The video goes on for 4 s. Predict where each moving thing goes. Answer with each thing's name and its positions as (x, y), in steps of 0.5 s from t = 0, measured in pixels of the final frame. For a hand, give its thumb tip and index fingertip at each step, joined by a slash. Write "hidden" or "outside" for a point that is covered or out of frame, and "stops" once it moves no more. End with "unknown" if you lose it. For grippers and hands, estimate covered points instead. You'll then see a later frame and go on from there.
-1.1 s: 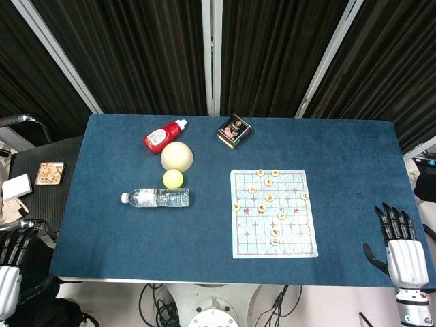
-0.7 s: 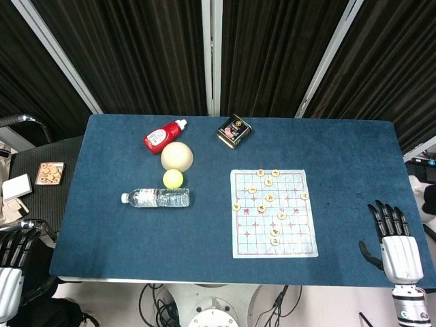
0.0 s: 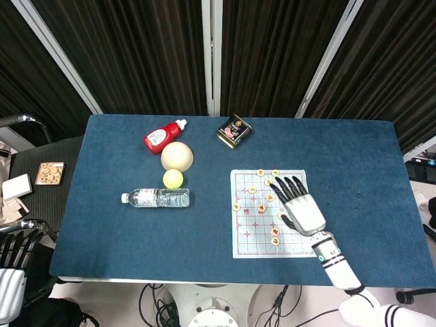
round wooden chess piece: (262, 208) (262, 208) (262, 208) (262, 205) (265, 194) (265, 178) (264, 172) stops
right robot hand: (283, 216)/(270, 185) (267, 214)/(257, 191) (265, 214)/(258, 198) (264, 209)/(260, 199) (266, 199)/(262, 189) (266, 183)/(264, 173) (265, 177)/(263, 166) (264, 175)/(262, 159) (268, 170)/(265, 144)

